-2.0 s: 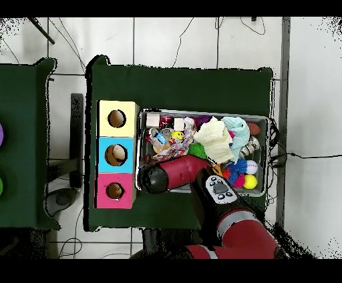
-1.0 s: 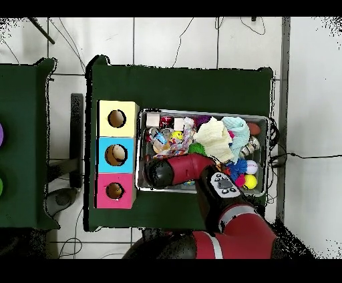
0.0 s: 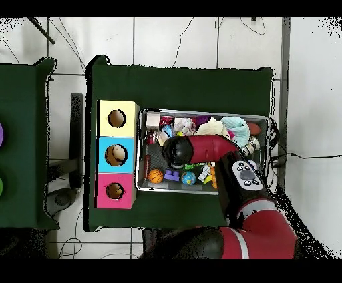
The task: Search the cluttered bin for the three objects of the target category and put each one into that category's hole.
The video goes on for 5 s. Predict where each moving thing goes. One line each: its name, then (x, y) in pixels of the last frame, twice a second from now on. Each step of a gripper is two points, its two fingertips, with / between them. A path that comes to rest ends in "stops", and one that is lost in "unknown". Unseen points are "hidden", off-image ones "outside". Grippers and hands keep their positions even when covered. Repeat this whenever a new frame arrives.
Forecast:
cream knitted cloth: (215, 140) (218, 139) (223, 137) (222, 138) (221, 138) stops
polka-dot cloth: (187, 128) (191, 127) (199, 126) stops
polka-dot cloth: (180, 143) (191, 139) (203, 137) (202, 140) (197, 146) (188, 155) (186, 159) (188, 161) stops
yellow smiley ball: (179, 137) hidden (187, 135) (187, 136) (186, 136) (186, 136) (186, 136) (186, 136) (186, 136) hidden hidden
gripper: (171, 149)/(181, 149) (184, 142)/(194, 141) (194, 137)/(204, 136) (198, 136)/(208, 134) (191, 144)/(202, 142) (181, 153)/(192, 151) (167, 158)/(178, 155) (151, 154)/(160, 151) (148, 152)/(157, 149) (152, 143)/(161, 140) (159, 129)/(169, 127)

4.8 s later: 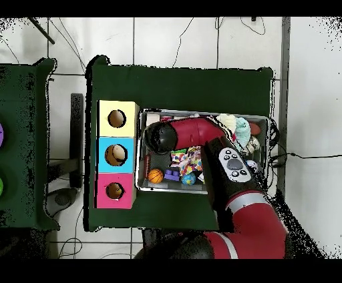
polka-dot cloth: (199, 125) (199, 125) (199, 125) (201, 125) (206, 122) (208, 118) (205, 117) stops
polka-dot cloth: (190, 161) (190, 161) (190, 161) (190, 162) (190, 162) (190, 162) (189, 163) (188, 167) stops
blue and grey plush toy: hidden hidden hidden (180, 118) (184, 121) (179, 128) (171, 130) stops
gripper: (157, 132)/(166, 130) (161, 129)/(171, 127) (164, 128)/(174, 126) (181, 123)/(191, 122) (199, 125)/(209, 124) (199, 131)/(210, 130) (196, 141)/(207, 140) (190, 165)/(200, 162) (187, 187)/(197, 184) (181, 184)/(190, 180) (170, 182)/(179, 178)

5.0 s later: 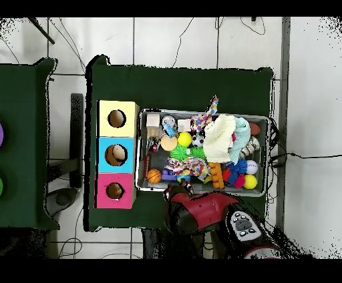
small orange basketball: (154, 176) (146, 178) (147, 177) (148, 175) (158, 162) stops
purple toy brick: (169, 175) (161, 175) stops
gripper: (174, 183)/(183, 179) (157, 179)/(166, 175) (158, 178)/(167, 175) (161, 183)/(170, 180) (177, 195)/(187, 193) (182, 194)/(192, 193) (181, 188)/(191, 187) (188, 187)/(199, 185) (200, 174)/(211, 172) (207, 162)/(218, 161) (212, 149)/(222, 149)

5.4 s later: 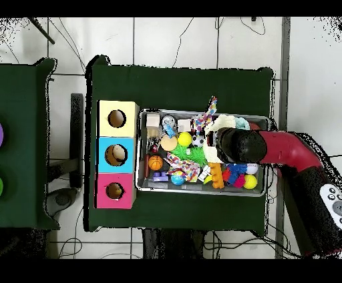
cream knitted cloth: (219, 139) (218, 140) (214, 142) (208, 144) (204, 146) stops
polka-dot cloth: (184, 168) (184, 168) (184, 168) (180, 170) (176, 171) stops
green spiky ball: (180, 153) (180, 153) (180, 153) (178, 154) (175, 156) stops
gripper: (213, 134)/(223, 134) (208, 130)/(218, 129) (204, 134)/(214, 133) (180, 155)/(189, 152) (162, 163)/(172, 162) (158, 172)/(169, 172) (176, 183)/(187, 185) (204, 185)/(215, 189) (201, 177)/(212, 179) (200, 168)/(211, 170) (204, 151)/(214, 152)

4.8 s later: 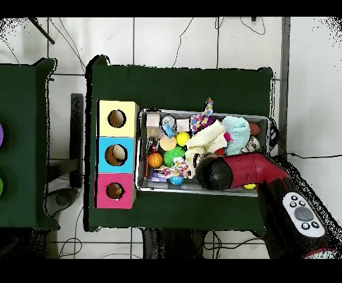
cream knitted cloth: (204, 146) (203, 145) (200, 148) (197, 148) (195, 149) (194, 149) (190, 150) (187, 151) (183, 152) (181, 152) (179, 153)
polka-dot cloth: (175, 170) (176, 169) (176, 169) (175, 170) (175, 170) (173, 171) (171, 172) (169, 173) (166, 174) (164, 176) (164, 176)
yellow smiley ball: (183, 139) (183, 139) (182, 139) (180, 138) (179, 138) (178, 138) (176, 136) stops
blue and grey plush toy: (169, 129) (169, 129) (168, 130) (165, 131) (165, 132) (165, 132) (162, 133) (161, 134) stops
round tan piece: (168, 143) (168, 143) (167, 143) (166, 143) (165, 144) (164, 144) (164, 146) stops
gripper: (202, 157)/(213, 158) (204, 149)/(214, 150) (199, 149)/(208, 149) (194, 144)/(203, 145) (193, 144)/(203, 145) (192, 144)/(201, 146) (187, 144)/(196, 146) (185, 145)/(185, 145) (184, 146)/(184, 146) (181, 150)/(181, 150) (179, 152)/(179, 152)

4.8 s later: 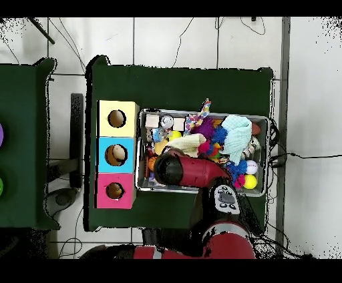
cream knitted cloth: (180, 153) (178, 153) (173, 155) (172, 158) (171, 159) stops
light blue knitted cloth: (237, 136) (237, 136) (237, 136) (237, 136) (237, 136) (237, 136) (237, 136) (237, 136) (238, 133) (241, 130) (242, 127)
gripper: (180, 151)/(180, 151) (177, 153)/(178, 153) (170, 163)/(170, 164) (169, 165)/(169, 165) (164, 162)/(168, 164) (158, 160)/(168, 165) (171, 165)/(181, 169) (200, 165)/(209, 169) (213, 156)/(222, 160) (217, 139)/(226, 142) (217, 137)/(227, 139)

